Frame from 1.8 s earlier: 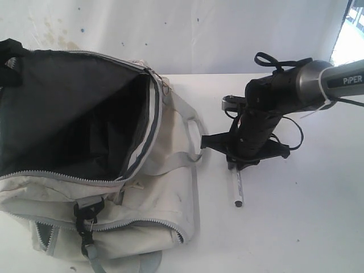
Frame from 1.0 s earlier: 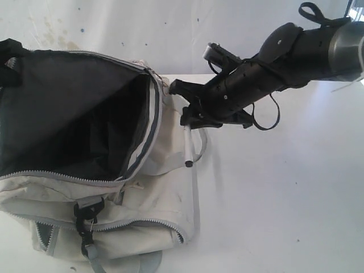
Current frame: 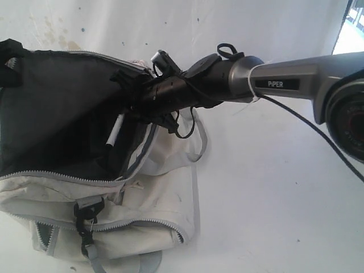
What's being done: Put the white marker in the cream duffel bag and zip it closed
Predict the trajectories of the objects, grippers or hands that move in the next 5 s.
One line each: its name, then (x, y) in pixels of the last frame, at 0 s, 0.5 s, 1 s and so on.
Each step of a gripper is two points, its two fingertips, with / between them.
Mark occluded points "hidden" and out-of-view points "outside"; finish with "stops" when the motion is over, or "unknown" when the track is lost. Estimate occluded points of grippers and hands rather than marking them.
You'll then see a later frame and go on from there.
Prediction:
white marker: (117, 129) (121, 133) (126, 137) (129, 140) hidden hidden hidden hidden hidden hidden hidden
cream duffel bag: (98, 158) (98, 159) (99, 159) (101, 162) (103, 163) (104, 163) (104, 163) (104, 163) (108, 161) (113, 159) (124, 141)
robot's left gripper: (21, 79)/(23, 78) (21, 79)/(23, 78) (27, 79)/(28, 78) (52, 91)/(61, 92) (45, 109)/(81, 110) outside/(42, 157) (6, 176)/(55, 170) (8, 173)/(56, 167) (32, 166)/(35, 166) (39, 126)/(40, 125) (59, 78)/(59, 78)
robot's right gripper: (119, 111)/(125, 116) (102, 100)/(123, 120) (124, 113)/(145, 128) (166, 119)/(185, 129) (168, 121)/(188, 130) (166, 80)/(191, 86) (149, 92)/(172, 96) (141, 103)/(160, 109) (144, 114)/(145, 115) (173, 111)/(174, 111) (194, 102)/(196, 103)

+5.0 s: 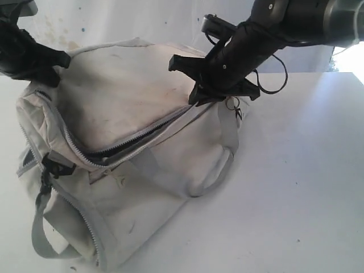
cream duffel bag: (124, 141) (129, 135) (127, 151) (129, 154) stops
robot's left gripper: (59, 78)/(59, 78) (84, 52)/(85, 52) (84, 72)/(87, 72) (61, 59)/(90, 62) (98, 79)/(123, 82) (162, 127)/(191, 133) (197, 176)/(231, 183) (211, 177)/(244, 182) (205, 167)/(236, 168) (212, 174)/(242, 173) (216, 152)/(244, 151)
robot's right gripper: (194, 102)/(196, 103) (166, 128)/(167, 129) (153, 149)/(161, 152) (144, 144)/(182, 155) (211, 134)/(245, 140) (262, 118)/(288, 125) (264, 117)/(289, 121) (261, 115)/(286, 120) (259, 114)/(284, 120) (256, 110)/(280, 117) (256, 108)/(280, 116)

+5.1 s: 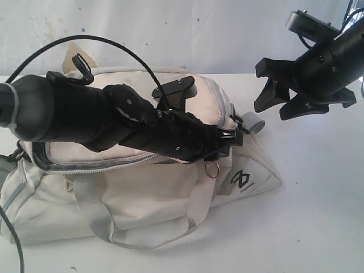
cream duffel bag: (129, 156) (129, 156) (129, 156) (129, 157) (129, 157) (128, 157) (128, 158) (127, 158) (133, 158) (142, 158) (147, 159)
robot's left gripper: (218, 150)/(241, 149) (221, 153)/(239, 151) (234, 167)/(235, 167) (214, 168)/(215, 168) (212, 171)/(213, 171) (214, 169)/(215, 169) (206, 174)/(207, 175) (157, 179)/(158, 179) (82, 167)/(83, 168) (25, 145)/(26, 146) (26, 135)/(28, 136)
robot's right gripper: (255, 107)/(279, 114) (254, 105)/(279, 113) (253, 102)/(277, 110) (227, 112)/(246, 125) (206, 122)/(223, 132) (207, 133)/(221, 139) (211, 135)/(214, 137) (212, 131)/(215, 132) (228, 126)/(231, 128) (245, 120)/(248, 122) (250, 126)/(252, 128)

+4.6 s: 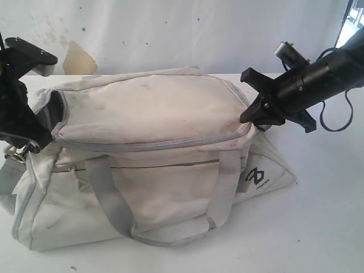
cream duffel bag: (144, 158) (148, 159) (153, 160) (155, 160) (155, 160) (155, 160) (155, 160) (155, 161) (154, 161) (154, 161) (151, 159)
robot's left gripper: (22, 143)/(23, 144) (36, 138)/(37, 139) (70, 138)/(70, 139) (94, 121)/(95, 122) (99, 114)/(100, 114) (84, 107)/(85, 107) (83, 110)/(84, 109) (70, 110)/(71, 110) (54, 91)/(55, 90) (47, 92)/(47, 92) (36, 65)/(37, 64)
robot's right gripper: (245, 120)/(248, 122) (253, 126)/(256, 127) (248, 105)/(275, 113) (219, 115)/(242, 111) (153, 140)/(173, 122) (128, 165)/(140, 141) (110, 160)/(119, 143) (112, 163)/(113, 161) (116, 160)/(117, 158) (117, 155)/(118, 153) (118, 145)/(119, 143)

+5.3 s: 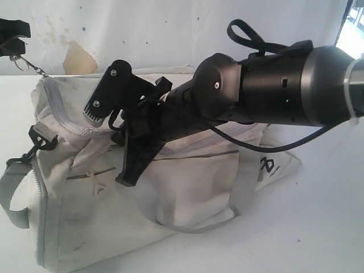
robot's left gripper: (22, 44)/(23, 43) (17, 45)/(23, 45) outside/(21, 25) outside outside outside outside outside outside outside outside
robot's right gripper: (121, 144)/(122, 142) (122, 134)/(123, 132) (104, 146)/(134, 126) (160, 145)/(189, 141) (268, 126)/(268, 126) (339, 133)/(339, 133) (353, 110)/(353, 110) outside outside outside outside

